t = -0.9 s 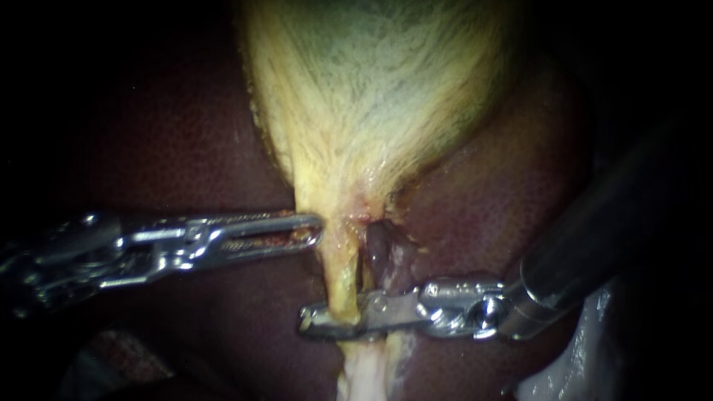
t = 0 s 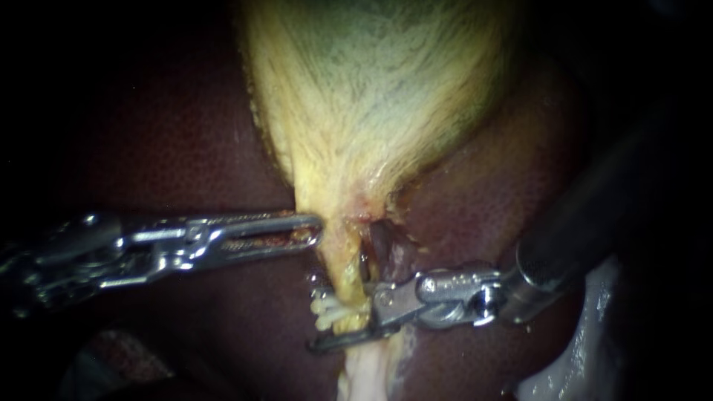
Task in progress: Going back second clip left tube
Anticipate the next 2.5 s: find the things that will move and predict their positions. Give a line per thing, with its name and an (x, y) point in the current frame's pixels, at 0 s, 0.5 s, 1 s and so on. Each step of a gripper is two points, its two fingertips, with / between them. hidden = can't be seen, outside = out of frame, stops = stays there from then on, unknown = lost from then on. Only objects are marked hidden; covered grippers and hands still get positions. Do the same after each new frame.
left gripper: (322, 226)/(321, 234) (321, 227)/(320, 235) (320, 227)/(319, 235) (319, 226)/(317, 234) (325, 222)/(324, 229) (343, 222)/(342, 229)
right gripper: (315, 293)/(310, 348) (323, 273)/(314, 332) (354, 280)/(352, 344) (404, 255)/(405, 317) (426, 229)/(428, 296) (426, 233)/(428, 300)

